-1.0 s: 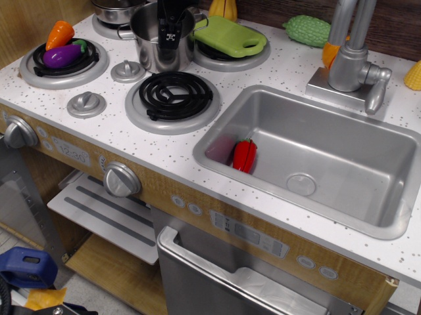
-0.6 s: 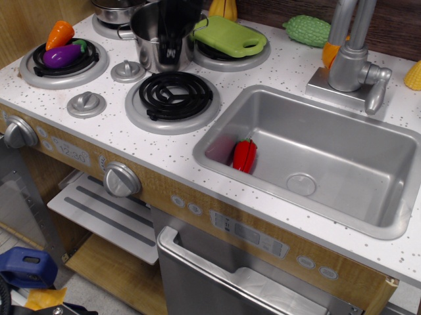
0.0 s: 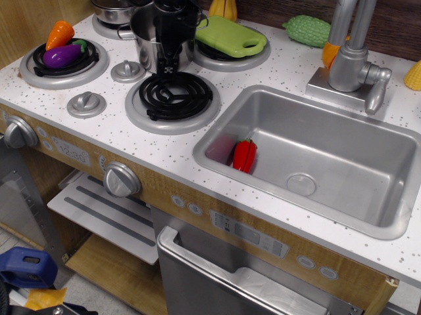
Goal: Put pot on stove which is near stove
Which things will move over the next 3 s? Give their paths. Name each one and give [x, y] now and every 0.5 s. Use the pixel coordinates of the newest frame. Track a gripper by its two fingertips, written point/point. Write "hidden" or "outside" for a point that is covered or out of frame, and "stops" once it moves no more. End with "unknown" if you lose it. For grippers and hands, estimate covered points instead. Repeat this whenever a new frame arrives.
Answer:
silver two-handled pot: [163, 37] [163, 37] [159, 35] [170, 34] [174, 41] [171, 47] [175, 53]
black robot gripper: [166, 79]/[168, 54] [164, 68]/[165, 57] [159, 62]/[159, 56] [171, 60]/[171, 55] [180, 64]/[180, 59] [182, 70]/[181, 64] [190, 74]/[187, 68]

